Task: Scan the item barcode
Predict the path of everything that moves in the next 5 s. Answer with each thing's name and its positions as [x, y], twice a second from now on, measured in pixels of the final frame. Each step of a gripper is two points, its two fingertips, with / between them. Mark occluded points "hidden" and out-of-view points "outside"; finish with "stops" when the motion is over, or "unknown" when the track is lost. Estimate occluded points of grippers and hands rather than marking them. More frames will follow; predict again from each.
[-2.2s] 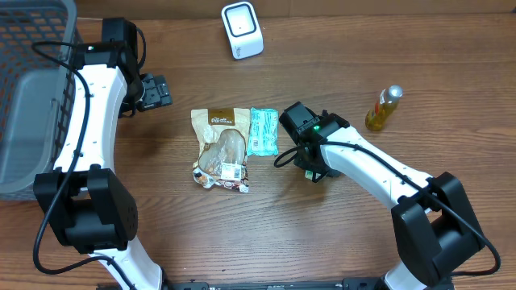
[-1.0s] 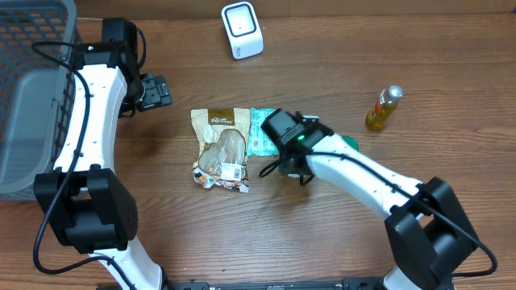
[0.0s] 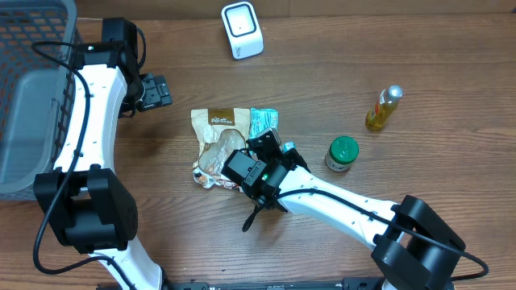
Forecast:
small teal tissue pack: [283, 155] [284, 157] [286, 160] [288, 164] [293, 166] [298, 169] stops
robot's right gripper: [294, 162]/[294, 162] [295, 165]/[295, 165] [297, 168]/[297, 168] [287, 174]/[296, 169] [275, 177]/[286, 171] [297, 167]/[312, 163] [299, 169]/[314, 166] [293, 174]/[308, 172] [281, 175]/[294, 171] [287, 169]/[287, 169] [299, 168]/[299, 168]

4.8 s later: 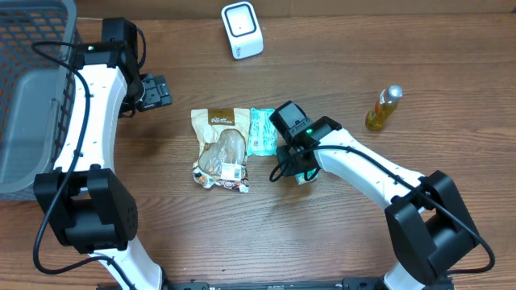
small teal tissue pack: [302, 169] [301, 170] [298, 170] hidden [283, 183] hidden hidden hidden hidden hidden hidden
robot's right gripper: [295, 164]/[295, 164] [304, 168]/[304, 168] [300, 171]/[300, 171] [281, 183]/[281, 183] [267, 183]/[276, 178] [271, 195]/[286, 185] [287, 179]/[302, 169] [282, 179]/[295, 170] stops

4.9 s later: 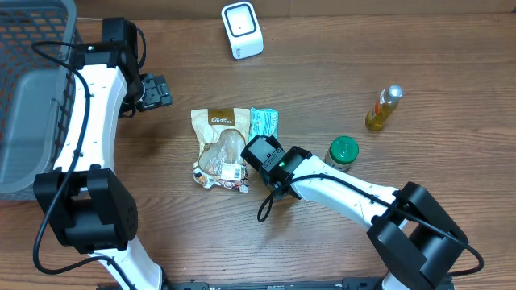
small teal tissue pack: hidden hidden [286, 168] hidden hidden [277, 165] [281, 171] [286, 179] stops
robot's right gripper: [285, 178]/[294, 171] [285, 179]/[294, 172] [287, 180]/[296, 174] [287, 176]/[287, 176] [272, 170]/[272, 170] [278, 167]/[278, 167] [289, 172]/[289, 172] [285, 174]/[301, 170] [287, 179]/[303, 176] [281, 186]/[297, 183] [280, 188]/[299, 184]

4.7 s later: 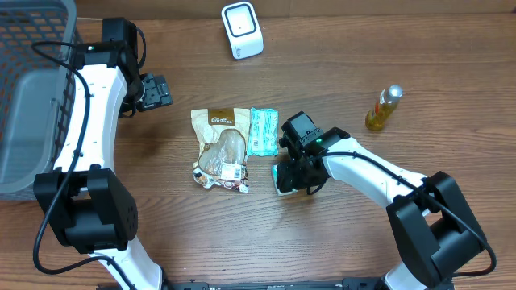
small teal tissue pack: [285, 179] [285, 179] [285, 180] [285, 179] [288, 162] [284, 159] [278, 162] [274, 169] hidden hidden [282, 171]
robot's right gripper: [281, 186]/[297, 182] [279, 183]/[301, 179] [290, 170]/[306, 170] [290, 181]/[296, 181] [296, 166]/[296, 166] [284, 166]/[285, 166] [281, 169]/[281, 169] [281, 174]/[281, 174] [276, 181]/[279, 177] [272, 164]/[284, 156] [324, 122]/[365, 132]

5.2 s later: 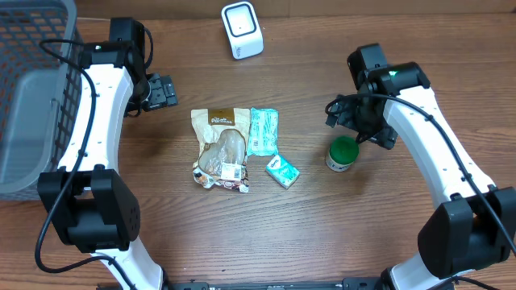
jar with green lid: [342, 154] [342, 154] [342, 154] [342, 154] [342, 154] [341, 154] [330, 152] [314, 150] [308, 150] stops
robot's right gripper: [335, 125]/[373, 141] [327, 140]/[363, 157] [327, 138]/[362, 155] [326, 137]/[362, 154] [326, 136]/[361, 153] [330, 144]/[363, 161] [328, 147]/[351, 157] [297, 148]/[325, 149] [300, 142]/[337, 145] [313, 133]/[350, 141] [310, 130]/[346, 138]

